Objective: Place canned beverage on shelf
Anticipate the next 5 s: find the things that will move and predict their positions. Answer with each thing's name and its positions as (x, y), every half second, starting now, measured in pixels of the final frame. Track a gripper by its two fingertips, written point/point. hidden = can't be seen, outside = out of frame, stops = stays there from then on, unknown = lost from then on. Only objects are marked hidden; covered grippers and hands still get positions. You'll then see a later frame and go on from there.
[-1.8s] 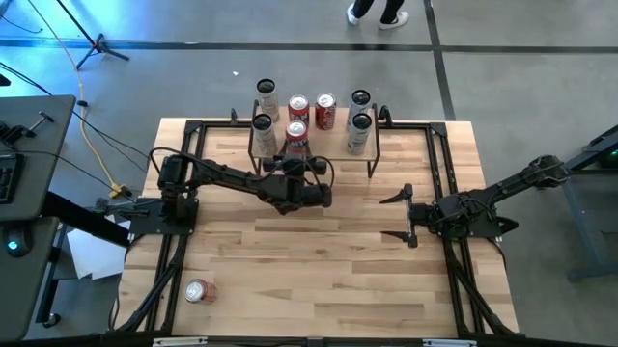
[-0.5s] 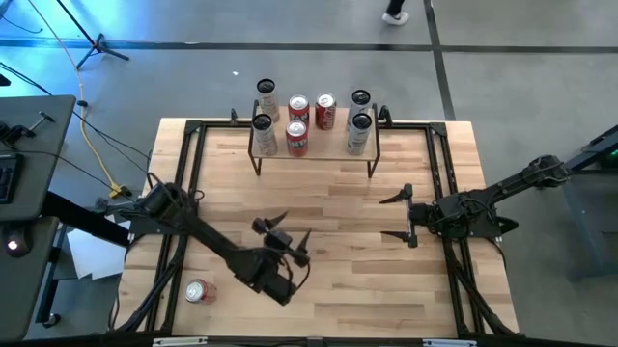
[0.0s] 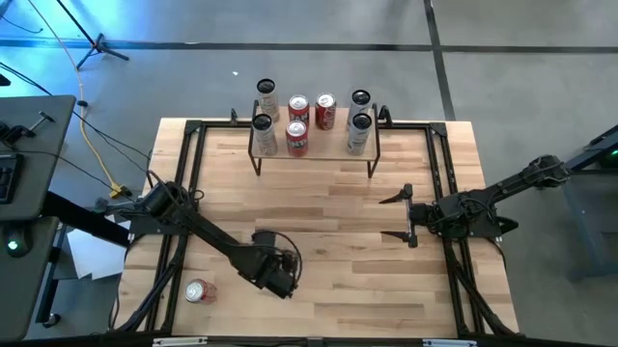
red soda can: (201, 292) (201, 292) (201, 292) (201, 292) hidden hidden hidden hidden hidden hidden (306, 224)
robot's left gripper: (262, 251)/(285, 254) (234, 274)/(262, 269) (189, 313)/(216, 295) (183, 307)/(209, 291) (183, 290)/(208, 275) (186, 295)/(206, 282) (191, 291)/(204, 283) (211, 283)/(224, 276) (243, 258)/(256, 255) (274, 232)/(287, 231) (295, 214)/(301, 214)

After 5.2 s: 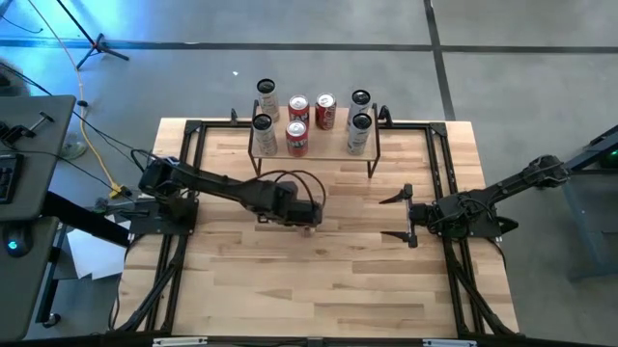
red soda can: (306, 224) (306, 224) (306, 224) (306, 224) (306, 224) (308, 222) (310, 218) (312, 216) (311, 215) (308, 213) (310, 206)
robot's left gripper: (297, 215)/(300, 215) (295, 238)/(295, 239) (296, 240)/(298, 241) (297, 238)/(306, 244) (300, 231)/(313, 240) (303, 223)/(316, 230) (303, 223)/(316, 230) (300, 213)/(322, 224) (301, 202)/(324, 211) (298, 201)/(320, 204) (303, 200)/(323, 198)

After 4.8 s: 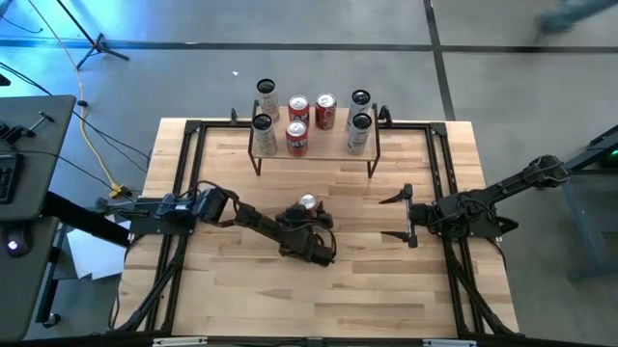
red soda can: (308, 209) (314, 200) (312, 202) (310, 202) (310, 202) (310, 202) (310, 202) (310, 202) (310, 201) (311, 203) (320, 206)
robot's left gripper: (300, 201)/(320, 200) (307, 200)/(326, 195) (302, 200)/(322, 197) (299, 200)/(320, 199) (302, 209)/(326, 216) (297, 209)/(320, 221) (295, 203)/(318, 213) (295, 196)/(319, 204) (298, 189)/(321, 196) (302, 188)/(317, 191) (311, 195)/(326, 200)

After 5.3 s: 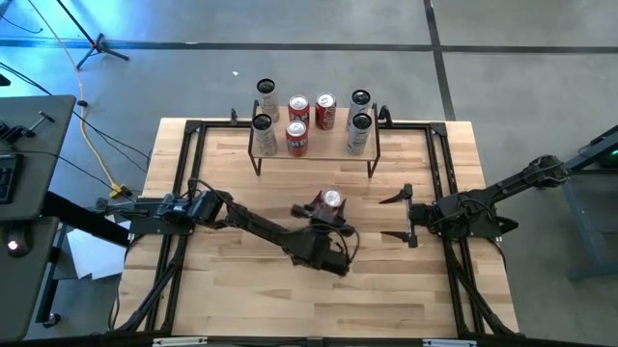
red soda can: (331, 204) (338, 180) (335, 166) (331, 156) (329, 147) (327, 139) stops
robot's left gripper: (322, 189)/(339, 196) (332, 165)/(351, 170) (324, 154)/(343, 156) (320, 142)/(339, 143) (316, 134)/(335, 133) (318, 127)/(336, 126) (316, 124)/(334, 122) (315, 123)/(335, 121) (315, 124)/(336, 123) (312, 124)/(338, 123) (320, 142)/(348, 144)

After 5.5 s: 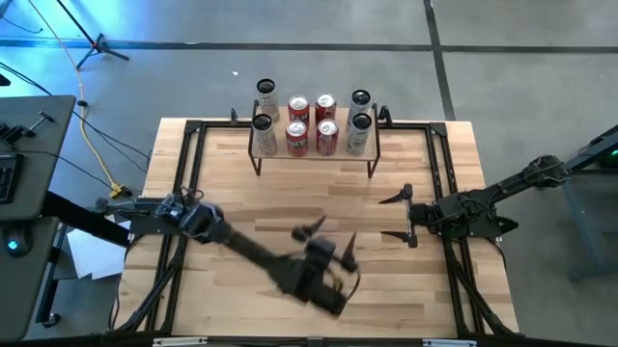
robot's left gripper: (327, 211)/(354, 226) (314, 262)/(338, 285) (318, 273)/(335, 301) (358, 290)/(361, 323) (393, 279)/(386, 311) (339, 226)/(337, 255) (278, 198)/(278, 226) (260, 197)/(263, 219) (256, 190)/(259, 213) (249, 173)/(254, 195) (239, 159)/(246, 178)

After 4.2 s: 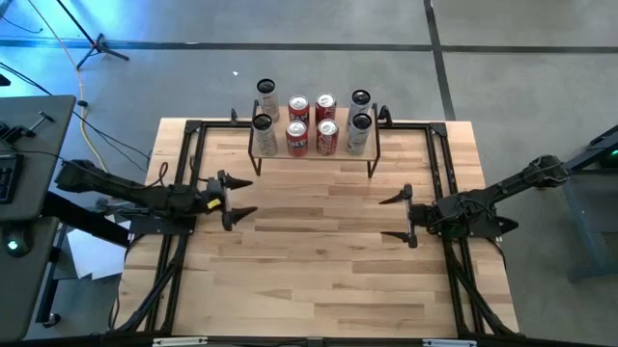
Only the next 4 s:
robot's left gripper: (253, 184)/(257, 207) (244, 166)/(250, 187) (235, 154)/(242, 173) (223, 144)/(229, 162) stops
robot's right gripper: (380, 231)/(378, 204) (381, 230)/(379, 203) (381, 209)/(385, 183) (384, 186)/(393, 163) stops

